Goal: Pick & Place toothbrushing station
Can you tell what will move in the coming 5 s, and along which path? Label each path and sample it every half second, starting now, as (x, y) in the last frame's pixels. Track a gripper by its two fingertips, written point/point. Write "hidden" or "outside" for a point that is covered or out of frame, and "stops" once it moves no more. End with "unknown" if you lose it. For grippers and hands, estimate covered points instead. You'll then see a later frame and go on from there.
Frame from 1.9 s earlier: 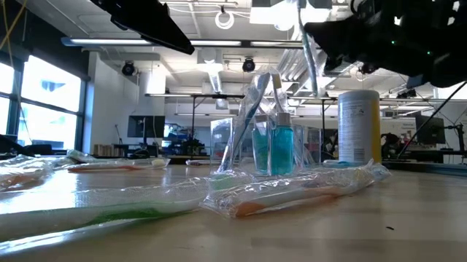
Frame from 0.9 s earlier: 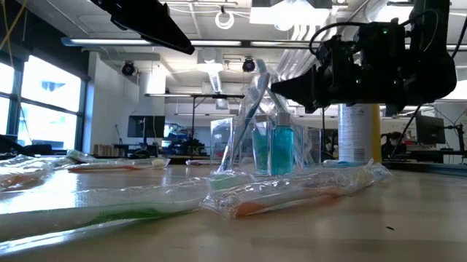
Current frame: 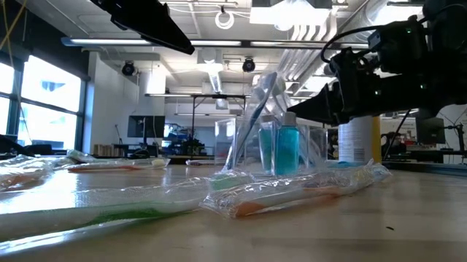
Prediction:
robot's left gripper: (195, 51)/(192, 45) (195, 51)/(191, 45) (196, 50)/(191, 46) (204, 45)/(203, 34) (211, 37)/(209, 20) (209, 40)/(210, 19) (208, 39)/(208, 15) (208, 39)/(208, 15) (209, 55)/(208, 34) (214, 62)/(213, 41) (217, 58)/(217, 34)
robot's right gripper: (288, 111)/(288, 111) (289, 103)/(290, 105) (301, 79)/(301, 83) outside outside outside outside outside outside outside outside

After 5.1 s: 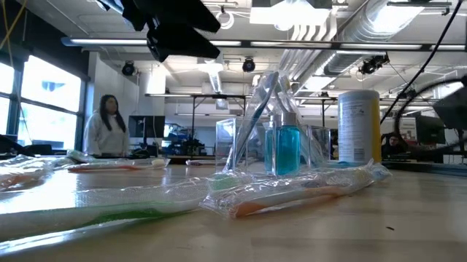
small blue mouthwash bottle: hidden (455, 29) hidden hidden hidden hidden hidden hidden hidden (274, 80) (263, 81)
robot's left gripper: (220, 53)/(221, 28) (264, 20)/outside outside outside outside outside outside outside outside (252, 67)/(249, 70) (240, 75)/(236, 80)
robot's right gripper: outside outside/(463, 49) outside outside outside outside outside outside outside outside outside

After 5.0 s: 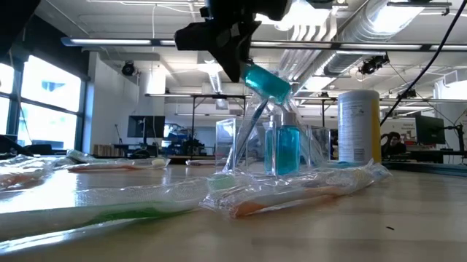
small blue mouthwash bottle: (263, 81) (254, 82) (250, 83) (249, 83) (255, 98) (273, 96) (269, 102) (269, 111) (276, 132) (284, 143) (284, 143)
small blue mouthwash bottle: (288, 144) (288, 144) (288, 144) (288, 144) (287, 144) (291, 144) (291, 144) (292, 143) (296, 143) stops
wrapped dark blue toothbrush: (252, 122) (251, 123) (249, 123) (248, 123) (241, 126) (243, 127) (244, 127) (243, 127) (246, 127) stops
robot's left gripper: (240, 75)/(236, 80) (233, 74)/(229, 79) (229, 74)/(224, 79) (230, 76)/(224, 81) (247, 82)/(238, 88) (270, 75)/(260, 81) (264, 83)/(254, 88) (266, 92)/(256, 97) (275, 104)/(261, 111) (285, 98)/(265, 108) (285, 39)/(266, 55)

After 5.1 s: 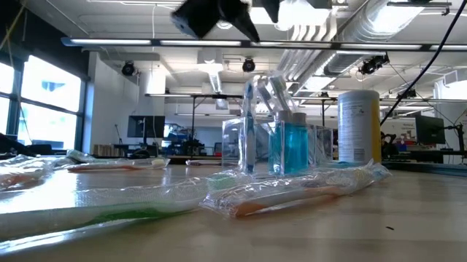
wrapped orange toothbrush: (16, 177) (16, 177) (16, 177) (16, 177) (16, 177) (16, 177) (18, 177) (36, 177) (102, 149) (212, 80) (282, 48)
robot's left gripper: (273, 23)/(256, 41) (161, 29)/(142, 18) (104, 46)/(91, 38) (40, 101)/(46, 107) (2, 95)/(24, 104) outside outside/(2, 203) outside/(2, 200) (68, 125)/(68, 125) outside (279, 55)/(280, 55)

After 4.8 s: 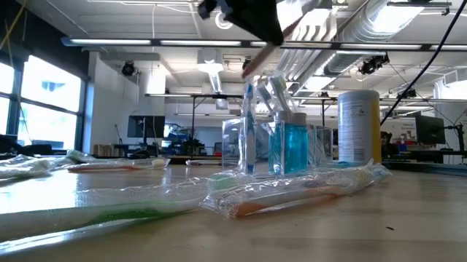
wrapped orange toothbrush: (278, 39) (247, 32) (236, 20) (254, 56) (257, 86) (256, 108) (257, 108) (262, 117) (266, 122) stops
robot's left gripper: (277, 48)/(278, 48) (242, 41)/(243, 41) (239, 28)/(239, 28) (258, 64)/(259, 64) (261, 101)/(261, 100) (259, 113)/(262, 110) (259, 113)/(262, 110) (263, 112)/(273, 104) (254, 59)/(265, 49) (241, 44)/(249, 28) (231, 82)/(237, 71)
robot's right gripper: outside outside outside outside outside outside outside outside outside (327, 21)/(339, 32) (312, 90)/(330, 92)

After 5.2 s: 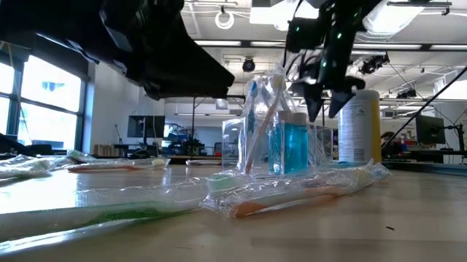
small blue mouthwash bottle: (337, 164) (337, 164) (337, 164) (337, 164) (337, 164) (337, 163) (336, 111) hidden hidden hidden hidden
white and yellow wipes canister: (359, 129) (359, 129) (366, 129) stops
robot's left gripper: (227, 92)/(232, 81) (225, 97)/(230, 86) (225, 99)/(228, 87) (225, 98)/(229, 85) (225, 99)/(228, 87) (225, 99)/(228, 87) (227, 93)/(231, 80) (250, 4)/outside outside outside outside
robot's right gripper: (311, 120)/(329, 117) (319, 149)/(337, 143) (322, 154)/(341, 149) (323, 161)/(342, 157) (325, 171)/(339, 167) (333, 168)/(336, 166) (335, 114)/(339, 113) outside outside outside outside

